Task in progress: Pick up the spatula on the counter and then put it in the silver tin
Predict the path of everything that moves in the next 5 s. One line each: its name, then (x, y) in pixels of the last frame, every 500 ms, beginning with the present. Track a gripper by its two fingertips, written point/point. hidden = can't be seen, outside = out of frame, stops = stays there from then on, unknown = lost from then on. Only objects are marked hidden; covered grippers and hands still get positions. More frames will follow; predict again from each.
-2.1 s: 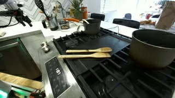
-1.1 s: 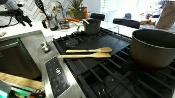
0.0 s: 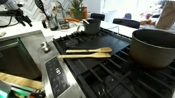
gripper: (32, 26)/(25, 26) (32, 26)/(25, 26) (35, 24)/(29, 23) (36, 21)/(29, 20) (40, 13)/(33, 13) (49, 12)/(41, 13) (59, 14)/(51, 14) (68, 15)/(61, 15) (68, 15)/(62, 15) (74, 20)/(68, 20) (77, 25)/(71, 25)

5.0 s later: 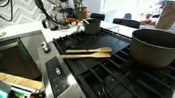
metal spatula: (78, 30) (78, 30) (78, 30) (78, 30) (78, 30) (76, 29) (73, 25) (67, 19) (62, 14) (53, 9) (52, 9)
gripper: (77, 25)/(71, 25) (80, 27)/(74, 27) (80, 28)/(75, 28) (81, 29)/(76, 29) (79, 29)/(77, 29) (79, 29)/(78, 29) (76, 25)/(75, 25) (73, 20)/(72, 19) (62, 15)/(61, 15) (50, 9)/(49, 9) (49, 9)/(49, 8)

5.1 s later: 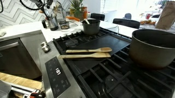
metal spatula: (51, 9) (47, 8) (48, 6) (52, 5) (52, 6) (52, 8) (52, 10) (53, 12) (53, 14) (52, 15) (52, 16)
gripper: (48, 9)/(48, 8) (41, 6)/(41, 6) outside outside (48, 5)/(49, 4) (47, 4)/(48, 4) (47, 6)/(48, 6) (47, 8)/(48, 8) (47, 11)/(48, 11) (49, 14)/(50, 14) (49, 19)/(50, 19)

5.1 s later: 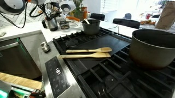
gripper: (49, 19)/(50, 19) (48, 18)/(51, 17) (46, 15)/(50, 14) (47, 13)/(50, 12) (46, 10)/(49, 9) (46, 11)/(50, 9) (45, 10)/(49, 8) (44, 6)/(47, 3) (42, 1)/outside outside outside

